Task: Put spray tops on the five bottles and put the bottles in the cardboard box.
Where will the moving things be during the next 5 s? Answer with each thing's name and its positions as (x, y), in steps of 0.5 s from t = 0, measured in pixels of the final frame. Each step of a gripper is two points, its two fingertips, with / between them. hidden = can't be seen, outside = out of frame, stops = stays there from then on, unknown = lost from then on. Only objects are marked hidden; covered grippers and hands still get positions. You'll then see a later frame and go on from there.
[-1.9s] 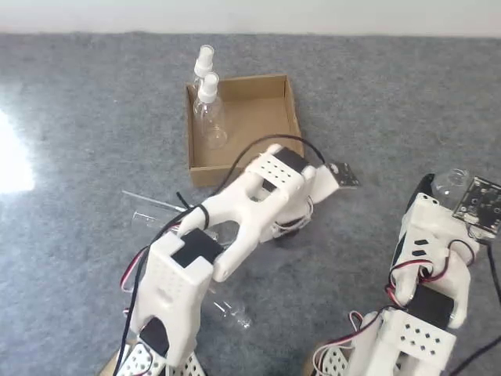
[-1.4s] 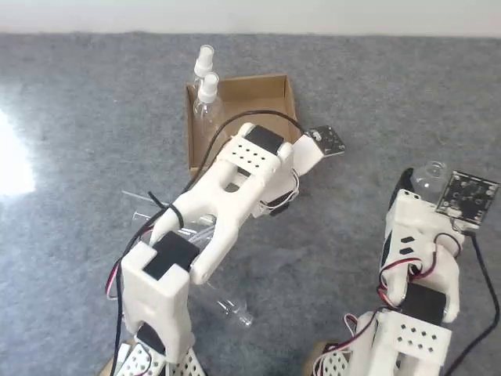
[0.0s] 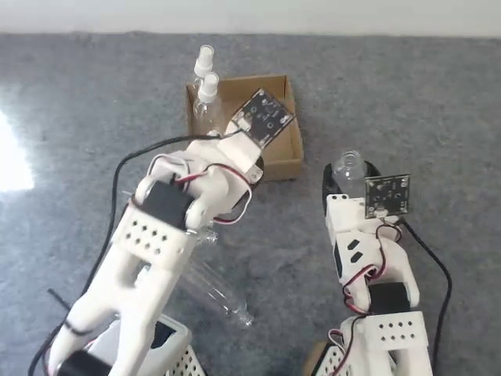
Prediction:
clear plastic bottle: (350, 182) (335, 186) (320, 190) (305, 195) (291, 201) (270, 207) (252, 215) (245, 219) stops
white spray top: hidden hidden hidden (193, 156) (180, 150) (177, 146) (166, 165) (172, 167) (173, 174) (173, 180) (178, 179)
left gripper: (233, 139)/(254, 152) (217, 138)/(240, 148) (200, 137)/(225, 145) (182, 135)/(210, 140) (160, 129)/(192, 134) (154, 127)/(187, 127) (137, 149)/(171, 151) (145, 150)/(179, 151) (146, 157)/(180, 159) (145, 163)/(181, 166) (152, 162)/(187, 165)
right gripper: (329, 164)/(366, 161) (313, 171)/(349, 165) (296, 178)/(332, 169) (280, 185)/(315, 173) (265, 191)/(298, 177) (243, 198)/(274, 179) (225, 209)/(254, 188) (216, 215)/(243, 191) stops

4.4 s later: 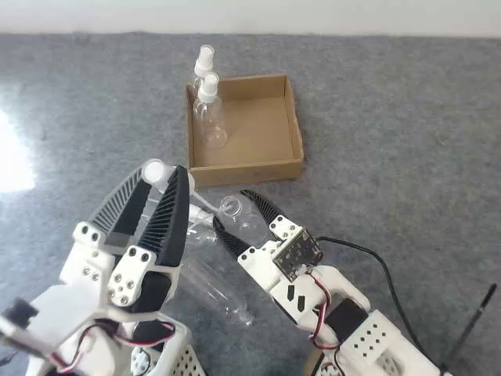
white spray top: (172, 180) (177, 179) (182, 178) (191, 176) (204, 177) (217, 185) (225, 194) (227, 197) (229, 200) stops
left gripper: (144, 164)/(180, 166) (150, 163)/(186, 165) (157, 161)/(191, 164) (171, 160)/(203, 164) (189, 159)/(217, 164) (204, 167)/(230, 172) (212, 175)/(237, 183) (201, 173)/(233, 183) (191, 171)/(230, 183) (170, 167)/(214, 176) (152, 162)/(196, 166)

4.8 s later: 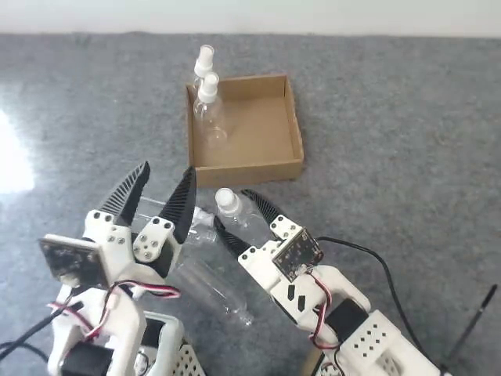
clear plastic bottle: (245, 219) (245, 219) (245, 219) (248, 218) (247, 217) (247, 215) (251, 219) (256, 220) (258, 207) (259, 190) (237, 168)
white spray top: (229, 203) (229, 203) (229, 203) (244, 210) (253, 221) (254, 219) (257, 219) (261, 218) (264, 206) (272, 195) (243, 157)
left gripper: (147, 161)/(193, 166) (158, 164)/(201, 167) (171, 166)/(210, 169) (193, 174)/(231, 181) (191, 175)/(228, 184) (128, 170)/(167, 166) (93, 180)/(130, 170) (81, 196)/(115, 183) stops
right gripper: (215, 215)/(242, 190) (215, 215)/(242, 190) (215, 215)/(242, 190) (217, 215)/(244, 190) (218, 215)/(244, 190) (222, 214)/(249, 190) (229, 218)/(256, 196) (235, 221)/(262, 198) (235, 208)/(263, 184) (235, 192)/(267, 165) (213, 167)/(245, 141)

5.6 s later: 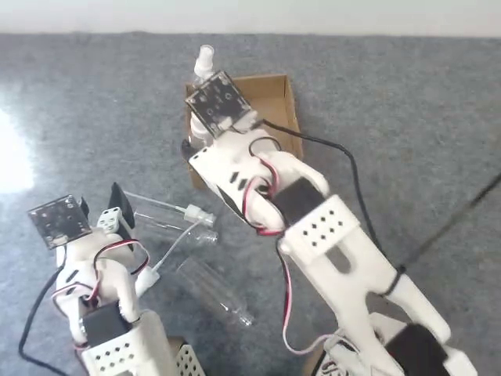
clear plastic bottle: (207, 143) (207, 127) (211, 121) (212, 134) (213, 141) (215, 143) (213, 144) stops
white spray top: (201, 124) (203, 106) (207, 99) (207, 113) (208, 120) hidden (208, 122) stops
left gripper: (81, 196)/(115, 183) (81, 196)/(114, 183) (81, 196)/(114, 183) (81, 196)/(114, 183) (81, 196)/(114, 183) (80, 196)/(114, 183) (81, 196)/(114, 183) (81, 196)/(114, 183) (81, 196)/(114, 183) (79, 196)/(112, 183) (70, 198)/(103, 183)
right gripper: (184, 141)/(217, 120) (182, 125)/(219, 106) (186, 117)/(222, 100) (190, 132)/(224, 116) (192, 140)/(226, 125) (193, 143)/(230, 128) (190, 150)/(232, 131) (190, 156)/(233, 134) (193, 159)/(237, 136) (197, 160)/(243, 137) (207, 166)/(254, 143)

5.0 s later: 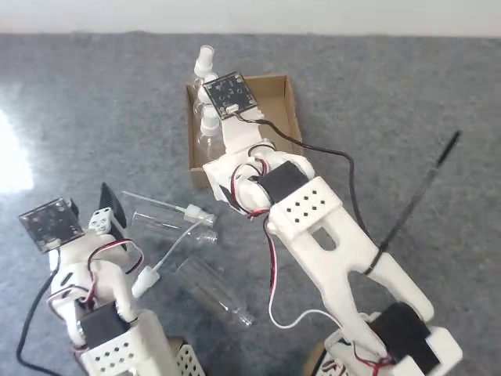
left gripper: (70, 198)/(103, 183) (63, 202)/(96, 184) (45, 209)/(76, 186) (28, 217)/(59, 192) (1, 232)/(26, 202) (0, 237)/(21, 205) stops
right gripper: (207, 166)/(254, 143) (198, 189)/(241, 162) (182, 223)/(216, 189) (171, 238)/(200, 200) (165, 245)/(188, 207) (162, 252)/(182, 212) (161, 249)/(179, 213) (165, 242)/(182, 211) (164, 242)/(181, 211) (160, 242)/(176, 212) (162, 235)/(176, 208)

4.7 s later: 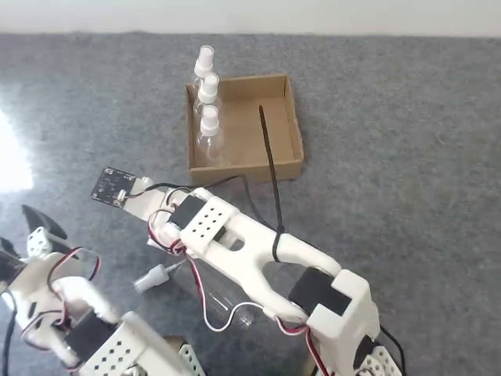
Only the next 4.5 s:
clear plastic bottle: hidden hidden hidden (265, 169) (278, 184) (300, 209) (236, 215) stops
right gripper: (160, 240)/(174, 213) (163, 232)/(177, 205) (201, 213)/(217, 185) (240, 193)/(258, 164) (290, 184)/(312, 164) (348, 182)/(376, 179) (351, 182)/(382, 182) (297, 194)/(329, 183) (243, 207)/(275, 184) (215, 215)/(246, 188)

